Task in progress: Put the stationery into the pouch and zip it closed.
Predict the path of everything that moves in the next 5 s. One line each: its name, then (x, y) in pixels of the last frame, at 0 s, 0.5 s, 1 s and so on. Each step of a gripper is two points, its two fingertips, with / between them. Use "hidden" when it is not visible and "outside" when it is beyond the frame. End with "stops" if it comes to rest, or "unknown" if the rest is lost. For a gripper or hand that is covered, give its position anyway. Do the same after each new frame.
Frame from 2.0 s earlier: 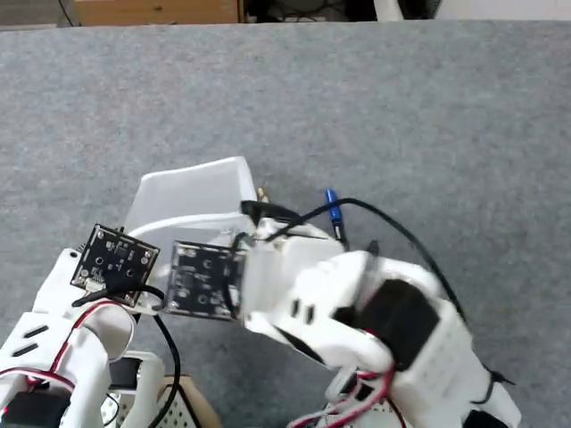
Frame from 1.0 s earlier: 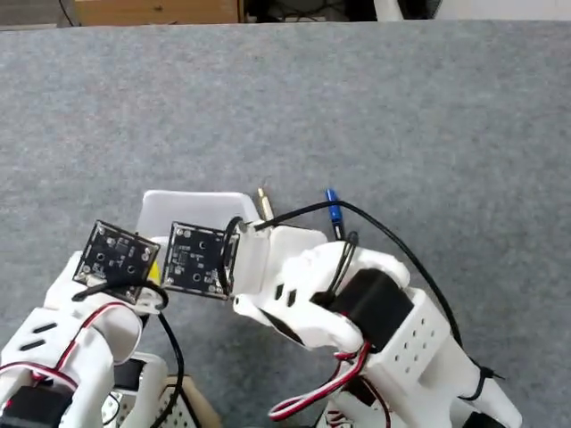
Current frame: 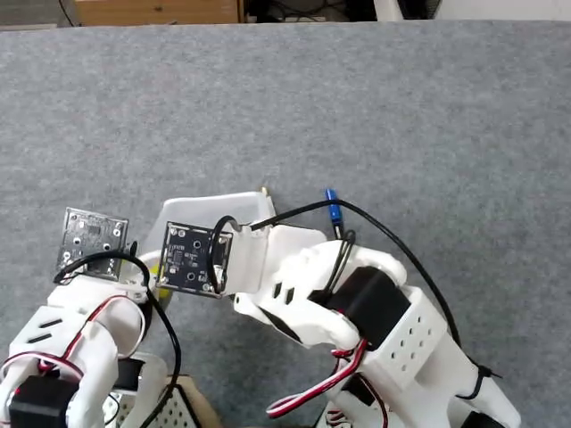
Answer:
translucent zipper pouch: (212, 240) (215, 241) (217, 242) (215, 241) (212, 240) (206, 237) (196, 235) (192, 236) (192, 238) (191, 233) (189, 227)
left gripper: (135, 243)/(158, 290) (128, 242)/(155, 290) (123, 242)/(153, 290) (124, 248)/(150, 287) (130, 249)/(148, 283) (130, 247)/(145, 279) (123, 247)/(136, 276) (120, 250)/(132, 275) (120, 251)/(132, 276) (121, 249)/(133, 266) (124, 246)/(134, 255)
right gripper: (212, 248)/(218, 235) (219, 252)/(225, 238) (225, 255)/(231, 241) (223, 255)/(229, 240) (219, 254)/(225, 239) (216, 255)/(221, 239) (233, 261)/(244, 220) (272, 244)/(303, 186) (305, 215)/(346, 176) (316, 204)/(352, 180) (325, 196)/(355, 183)

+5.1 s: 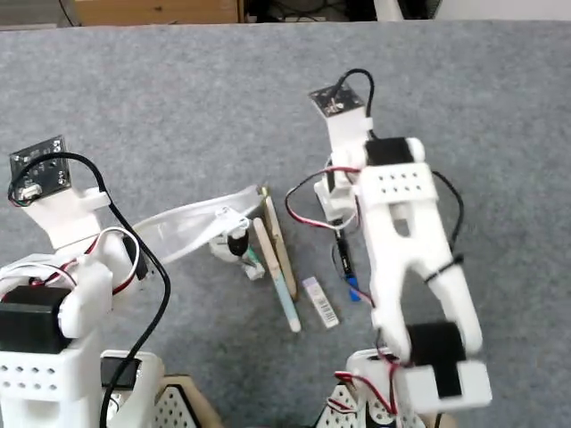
translucent zipper pouch: (189, 226) (189, 226) (189, 226) (189, 226) (189, 226) (189, 226) (189, 226) (190, 228) (191, 228) (205, 232) (224, 238)
blue and black marker: (344, 244) (344, 244) (344, 244) (349, 236) (348, 203) (348, 163) (320, 155) (259, 187) (202, 173) (199, 165) (213, 166)
left gripper: (124, 245)/(134, 253) (124, 245)/(134, 253) (124, 245)/(134, 253) (124, 245)/(134, 253) (124, 245)/(134, 253) (124, 245)/(134, 253) (124, 245)/(134, 253) (125, 246)/(135, 254) (126, 246)/(136, 254) (140, 245)/(149, 253) (159, 243)/(167, 252)
right gripper: (327, 195)/(355, 184) (321, 200)/(346, 190) (320, 201)/(342, 192) (326, 192)/(339, 187) (326, 157)/(339, 153) (322, 114)/(337, 108) (283, 115)/(303, 98) (204, 152)/(224, 128) (142, 122)/(163, 101) (142, 105)/(164, 86) (160, 101)/(184, 84)

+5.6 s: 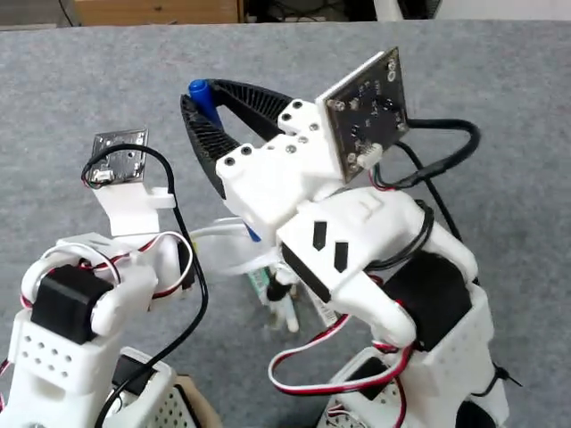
translucent zipper pouch: (248, 245) (253, 242) (252, 240) (250, 236) (248, 233) (245, 230) (217, 215) (173, 192) (154, 203) (152, 203) (150, 203)
blue and black marker: (230, 168) (234, 177) (249, 196) (266, 220) (259, 236) (252, 232) (228, 213) (188, 189) (170, 211) (168, 211) (165, 211)
left gripper: (183, 241)/(190, 251) (188, 237)/(195, 247) (185, 235)/(192, 244) (181, 232)/(188, 242) (180, 232)/(187, 242) (175, 230)/(182, 240) (147, 222)/(156, 231) (106, 211)/(116, 220) (93, 224)/(103, 233) stops
right gripper: (184, 97)/(209, 82) (188, 106)/(213, 92) (215, 139)/(239, 124) (250, 187)/(272, 169) (251, 204)/(277, 176) (245, 200)/(281, 160) (264, 189)/(305, 152) (295, 173)/(338, 145) (283, 178)/(321, 156) (273, 190)/(306, 171) (263, 201)/(290, 186)

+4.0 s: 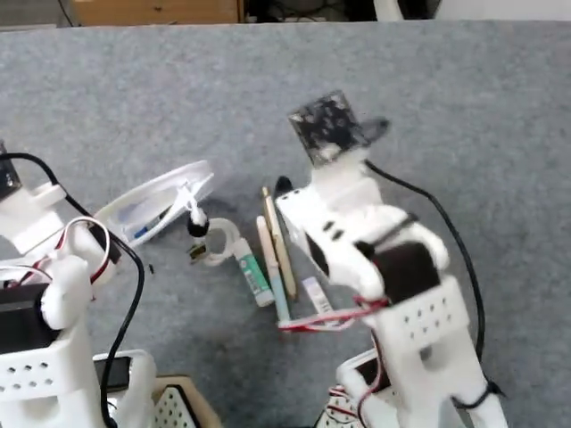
beige pen: (279, 243) (279, 243) (279, 243) (279, 243) (280, 242) (282, 236) (284, 226) (283, 170) (281, 128) (239, 130) (175, 150)
right gripper: (283, 178)/(321, 156) (273, 190)/(306, 171) (263, 201)/(290, 186) (257, 205)/(281, 193) (255, 206)/(274, 198) (260, 197)/(270, 193) (263, 184)/(273, 179) (260, 122)/(273, 117) (258, 75)/(275, 67) (207, 77)/(226, 63) (126, 100)/(146, 80)

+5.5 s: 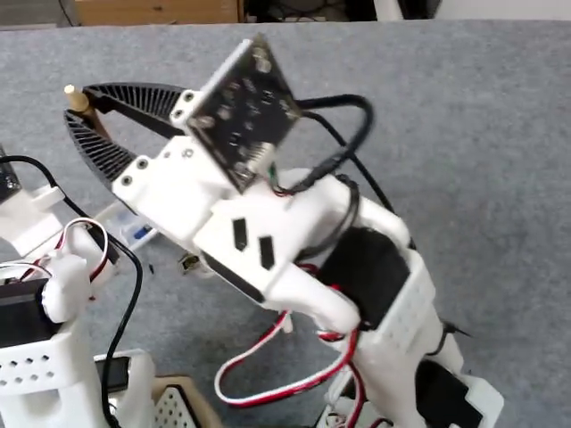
beige pen: (129, 158) (123, 163) (135, 181) (159, 215) stops
pastel pink and blue pen: (272, 275) (272, 275) (272, 275) (272, 275) (272, 275) (272, 275) (272, 275) (272, 275) (272, 275) (278, 270) (283, 260)
right gripper: (67, 112)/(86, 89) (63, 122)/(80, 99) (70, 126)/(87, 102) (82, 121)/(100, 93) (281, 93)/(305, 77) (289, 162)/(312, 149) (277, 197)/(299, 185) (260, 223)/(280, 211) (251, 233)/(272, 222) (257, 231)/(272, 224) (259, 222)/(271, 216)

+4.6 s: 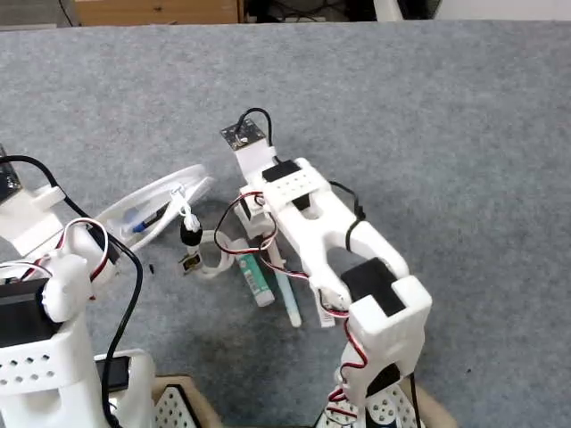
translucent zipper pouch: (153, 207) (153, 207) (153, 207) (153, 207) (158, 211) (175, 221) (182, 224) (182, 224) (183, 224) (184, 225) (186, 221)
blue and black marker: (167, 210) (167, 210) (167, 210) (167, 210) (169, 211) (175, 215) stops
pastel pink and blue pen: (279, 269) (284, 258) (280, 195) (250, 173) (207, 167) (161, 174) (140, 177) (165, 183) (199, 200) (221, 226) hidden
left gripper: (92, 224)/(102, 233) (92, 224)/(102, 233) (92, 224)/(102, 233) (92, 224)/(102, 233) (97, 226)/(107, 235) (114, 229)/(123, 238) (121, 229)/(131, 238) (122, 227)/(132, 236) stops
right gripper: (259, 231)/(272, 225) (259, 220)/(271, 214) (254, 149)/(268, 141) (214, 121)/(232, 107) (154, 111)/(175, 89) (94, 123)/(114, 96) (72, 129)/(90, 103) (106, 135)/(123, 112) (155, 161)/(172, 141) (186, 209)/(202, 190) (180, 213)/(194, 196)

